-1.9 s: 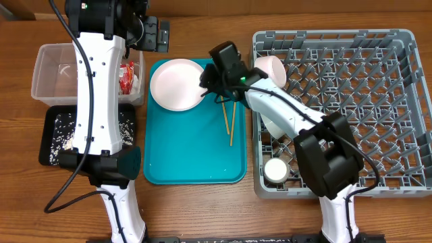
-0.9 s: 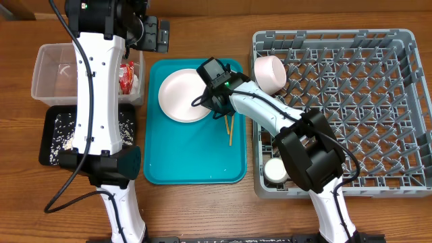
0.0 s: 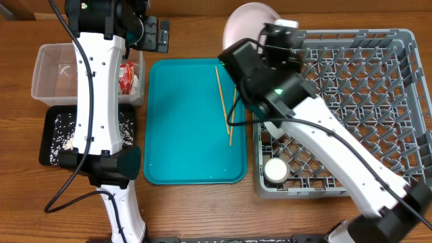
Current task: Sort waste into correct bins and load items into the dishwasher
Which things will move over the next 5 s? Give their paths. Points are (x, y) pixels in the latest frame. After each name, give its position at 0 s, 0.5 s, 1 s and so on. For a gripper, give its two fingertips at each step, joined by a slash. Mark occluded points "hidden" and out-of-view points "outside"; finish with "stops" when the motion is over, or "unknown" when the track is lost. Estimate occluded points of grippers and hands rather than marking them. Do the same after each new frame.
pink plate: (252, 36) (328, 39) (318, 57) (312, 67) stops
wooden chopstick: (223, 100) (223, 100) (223, 100) (223, 100) (223, 100) (223, 100) (223, 100) (223, 100) (230, 95) (264, 85) (304, 119)
robot's right gripper: (296, 54)/(296, 54) (353, 51)/(353, 51) (343, 58)/(343, 58) (314, 66)/(339, 65) (261, 44)/(298, 44) (212, 105)/(233, 104) (214, 112)/(230, 111) (221, 121)/(224, 120) (221, 106)/(221, 106) (265, 93)/(265, 93) (317, 143)/(318, 143)

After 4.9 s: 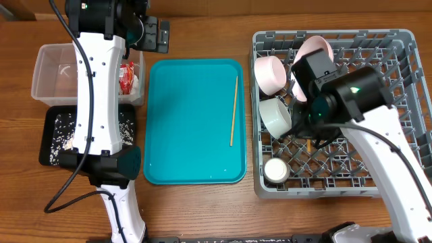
wooden chopstick: (306, 112) (300, 137) (296, 135) stops
wooden chopstick: (234, 111) (234, 111) (234, 111) (234, 111) (234, 111) (231, 108) (271, 86) (301, 101) (304, 126) (298, 128) (298, 128)
robot's right gripper: (314, 133)/(314, 133) (313, 150)/(331, 149) (243, 99)/(257, 98) (225, 120)/(237, 120) (226, 126)/(236, 126) (232, 128)/(232, 128) (264, 100)/(264, 100) (312, 116)/(312, 116) (310, 132)/(321, 131) (299, 116)/(340, 117) (330, 125)/(377, 130)

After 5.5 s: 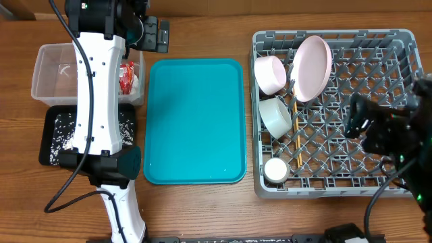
robot's left gripper: (124, 40)/(163, 42) (124, 40)/(163, 42) (124, 40)/(163, 42) (124, 40)/(163, 42) (124, 40)/(163, 42) (124, 40)/(163, 42) (127, 12)/(168, 14) (124, 53)/(165, 61) (115, 124)/(154, 128) (119, 139)/(157, 142) (120, 142)/(157, 145)
robot's right gripper: (362, 101)/(413, 108) (341, 119)/(382, 123) (324, 130)/(361, 129) (315, 137)/(349, 135) stops

